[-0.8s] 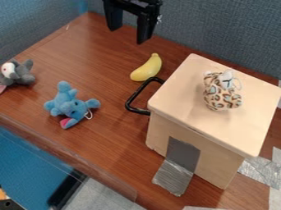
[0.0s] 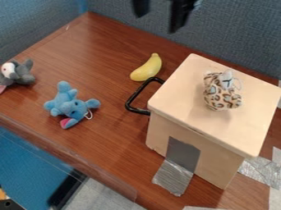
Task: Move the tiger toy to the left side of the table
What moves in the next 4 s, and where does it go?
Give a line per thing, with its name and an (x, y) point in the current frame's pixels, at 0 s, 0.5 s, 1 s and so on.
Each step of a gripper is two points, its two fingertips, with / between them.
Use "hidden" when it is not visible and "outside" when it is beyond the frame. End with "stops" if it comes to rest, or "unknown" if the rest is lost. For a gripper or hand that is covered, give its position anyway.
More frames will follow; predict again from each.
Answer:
spotted plush tiger toy: (221, 91) (221, 92) (221, 92) (219, 95) (204, 85) (156, 45) (118, 27) (92, 40) (77, 48)
black robot gripper: (142, 15)/(174, 32) (170, 44)/(201, 63) (198, 72)/(228, 94) (201, 84)/(222, 100) (192, 77)/(208, 91) (143, 37)/(160, 49) (104, 19)/(120, 29) (79, 34)/(93, 43) (65, 43)/(77, 52)

